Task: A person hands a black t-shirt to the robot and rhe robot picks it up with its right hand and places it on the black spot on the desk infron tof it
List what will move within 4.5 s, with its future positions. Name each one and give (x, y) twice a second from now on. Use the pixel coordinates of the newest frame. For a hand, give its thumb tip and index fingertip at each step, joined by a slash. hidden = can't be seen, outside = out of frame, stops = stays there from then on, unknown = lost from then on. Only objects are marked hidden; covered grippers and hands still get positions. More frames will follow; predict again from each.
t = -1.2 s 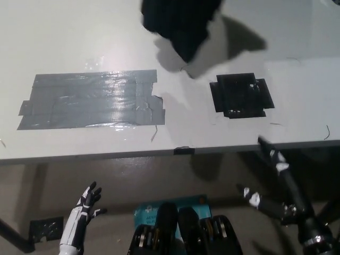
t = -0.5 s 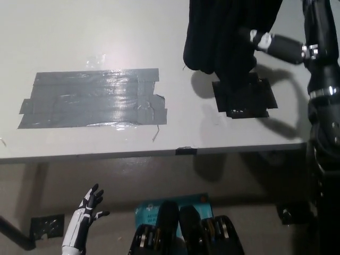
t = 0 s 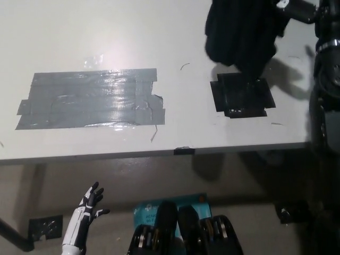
black t-shirt: (244, 25) (244, 28) (234, 38) (256, 21) (240, 69) (232, 95) (216, 100) (219, 100) (222, 100) (218, 100)
left robot hand: (109, 211)/(98, 182) (109, 207)/(98, 180) (110, 205)/(98, 177) (109, 205)/(98, 178) (109, 206)/(97, 176) (110, 202)/(97, 171) (111, 203)/(98, 170) (111, 205)/(98, 171) (112, 207)/(99, 173) (106, 206)/(102, 181)
right robot hand: (267, 0)/(297, 0) (261, 12)/(276, 0) (245, 19)/(252, 0) (275, 11)/(282, 0) (263, 56)/(266, 3) (245, 91)/(244, 58) (235, 108)/(230, 74) (251, 108)/(242, 60) (284, 89)/(268, 4) (257, 193)/(277, 109)

